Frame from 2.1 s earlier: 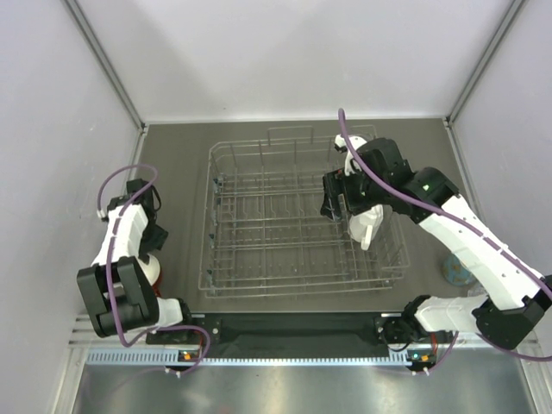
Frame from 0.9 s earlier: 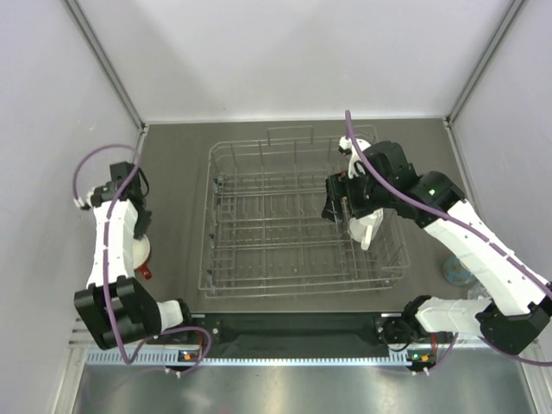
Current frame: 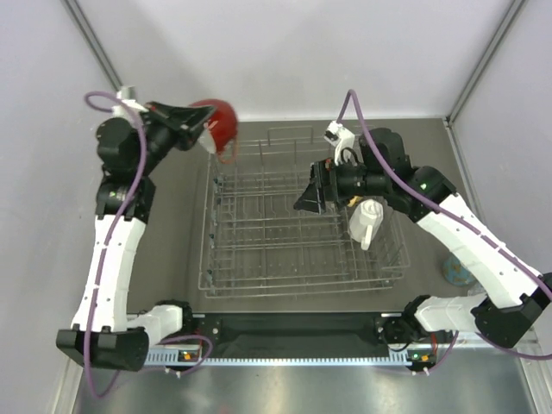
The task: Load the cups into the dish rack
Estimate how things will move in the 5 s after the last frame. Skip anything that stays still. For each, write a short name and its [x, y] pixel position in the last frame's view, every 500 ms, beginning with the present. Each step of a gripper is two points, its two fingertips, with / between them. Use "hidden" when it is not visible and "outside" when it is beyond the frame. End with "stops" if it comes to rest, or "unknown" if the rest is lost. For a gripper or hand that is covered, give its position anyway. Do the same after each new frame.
red mug: [216, 126] [259, 105] [276, 116] [279, 118] [278, 118] [278, 122] [302, 142] [314, 160] [318, 172] [319, 177] [319, 180]
robot's left gripper: [211, 108]/[211, 107] [254, 93]/[254, 92] [267, 103]/[267, 102] [270, 105]/[270, 104] [272, 104]/[271, 103] [265, 127]/[257, 112] [215, 130]/[226, 116] [222, 141]/[236, 127] stops
robot's right gripper: [295, 206]/[314, 197] [281, 189]/[296, 181] [293, 152]/[300, 148] [282, 149]/[285, 147] [280, 149]/[281, 148] [279, 152]/[280, 152] [308, 164]/[311, 165] [319, 179]/[323, 179] [321, 189]/[324, 188] [322, 195]/[326, 195] [316, 198]/[327, 196]

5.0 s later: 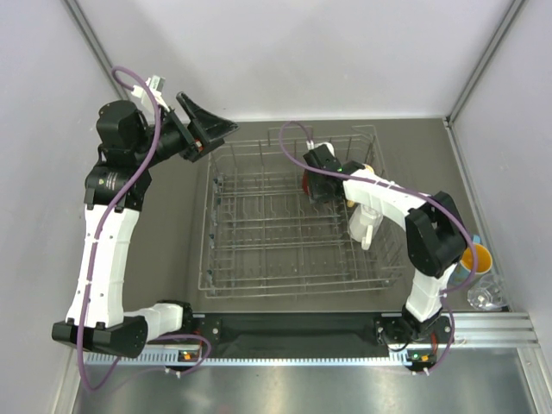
blue butterfly mug: [467, 264] [467, 264] hidden [467, 264] [467, 264] [467, 264] [466, 262] [463, 256] [454, 185] [419, 104] [331, 148]
robot's left gripper: [223, 139]/[236, 124] [224, 141]/[237, 126] [227, 144]/[238, 128] [229, 150]/[240, 136] [232, 164]/[247, 155] [238, 161]/[254, 152] [237, 159]/[252, 150] [236, 160]/[251, 150] [236, 157]/[251, 148] [239, 159]/[254, 147] [250, 149]/[256, 133]
robot's right gripper: [316, 198]/[327, 196] [310, 200]/[327, 197] [317, 184]/[336, 181] [403, 141]/[422, 147] [465, 214]/[480, 226] [461, 239]/[474, 251] [459, 243]/[468, 252] [453, 249]/[455, 250] [444, 179]/[446, 180] [407, 92]/[408, 93] [321, 143]/[322, 145]

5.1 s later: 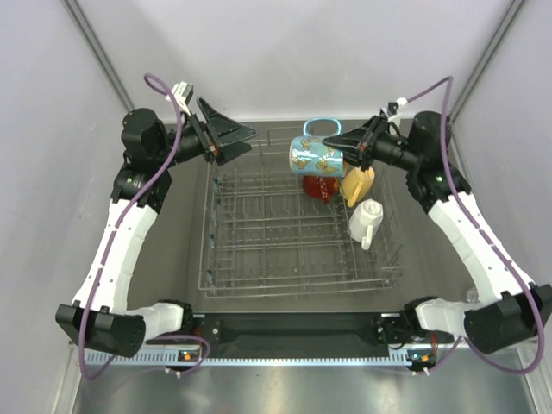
blue butterfly mug: [317, 154] [314, 179] [312, 181] [311, 181] [311, 180] [312, 182] [306, 184] [299, 190] [298, 205] [301, 211] [304, 217]
robot's left gripper: [251, 145]/[257, 131] [283, 147]/[288, 139] [296, 147]/[302, 142] [306, 152]/[311, 148] [309, 149]/[311, 148] [311, 153]/[314, 151] [303, 155]/[306, 153] [291, 164]/[296, 161] [296, 188]/[301, 187] [297, 193]/[302, 192] [303, 200]/[308, 199]
robot's right gripper: [323, 142]/[323, 144] [321, 168]/[320, 169] [320, 170]/[320, 171] [319, 171]/[319, 172] [319, 169]/[319, 170] [318, 170]/[315, 178] [333, 172]/[331, 184] [353, 192]/[360, 205] [375, 181]/[390, 190] [379, 185]/[396, 193] [381, 184]/[399, 192]

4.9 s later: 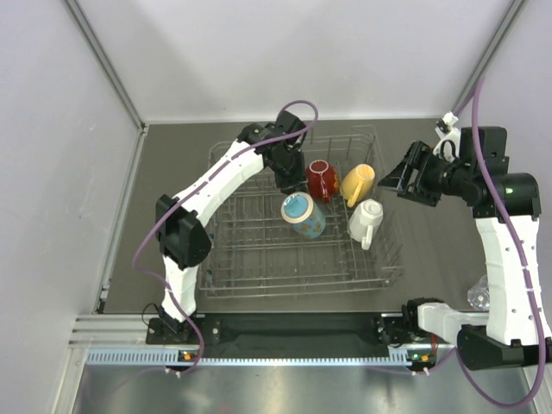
blue butterfly mug: [304, 215] [306, 222] [308, 228] stops
robot's left gripper: [302, 197]/[307, 196] [304, 206]/[309, 205] [302, 211]/[314, 209] [299, 208]/[317, 203] [293, 174]/[312, 170] [287, 183]/[304, 188] [262, 200]/[281, 213] [258, 197]/[278, 212] stops
robot's right gripper: [381, 184]/[398, 192] [382, 185]/[400, 193] [383, 187]/[402, 194] [383, 187]/[402, 194] [391, 180]/[411, 189] [463, 167]/[482, 184] [466, 241]/[480, 259] [482, 242]/[502, 256] [481, 249]/[505, 256] [466, 274]/[489, 276] [466, 280]/[480, 280]

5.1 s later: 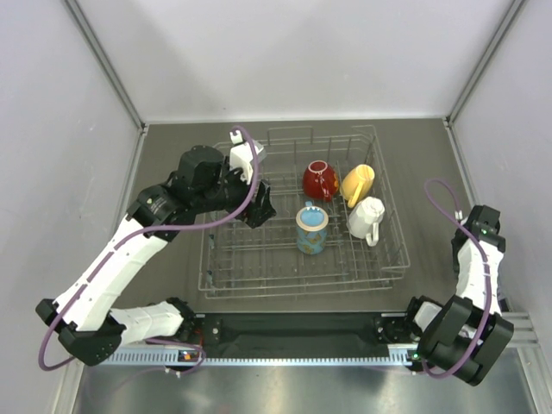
clear glass tumbler: [486, 292] [488, 275] [497, 220] hidden [403, 126] [353, 129] [347, 139] [340, 147] [335, 151] [333, 151] [330, 151]
robot's left gripper: [254, 196]/[275, 212] [254, 195]/[276, 212] [260, 194]/[283, 208] [278, 180]/[302, 187] [302, 165]/[322, 158] [310, 131]/[320, 125] [311, 135]/[316, 134] [314, 135]/[313, 135] [320, 144]/[321, 141] [323, 146]/[324, 142] [315, 147]/[323, 141]
robot's right gripper: [467, 281]/[478, 282] [470, 284]/[471, 284] [478, 227]/[478, 227] [447, 146]/[447, 146] [392, 128]/[393, 128] [352, 136]/[352, 136] [350, 149]/[350, 149] [346, 157]/[346, 157] [341, 159]/[341, 158] [339, 159]/[339, 159] [338, 169]/[350, 154]

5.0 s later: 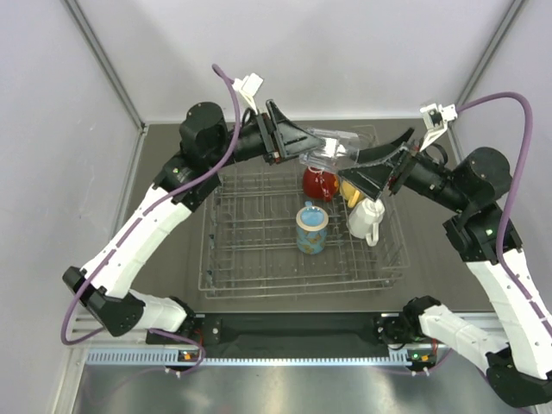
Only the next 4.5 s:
clear glass tumbler: [330, 151] [282, 176] [254, 202] [248, 214] [248, 223] [249, 231] [251, 234] stops
robot's left gripper: [315, 147]/[323, 141] [262, 172]/[284, 166] [235, 192]/[260, 188] [233, 206]/[257, 203] [235, 214]/[258, 211] [235, 223]/[258, 221] [238, 226]/[260, 223] [230, 227]/[261, 222] [240, 204]/[270, 194] [263, 199]/[282, 187]
robot's right gripper: [338, 169]/[350, 154] [362, 160]/[389, 157] [364, 166]/[394, 165] [364, 168]/[394, 166] [365, 170]/[396, 168] [365, 171]/[396, 169] [365, 172]/[396, 171] [365, 174]/[396, 173] [376, 185]/[409, 186] [392, 207]/[426, 217]

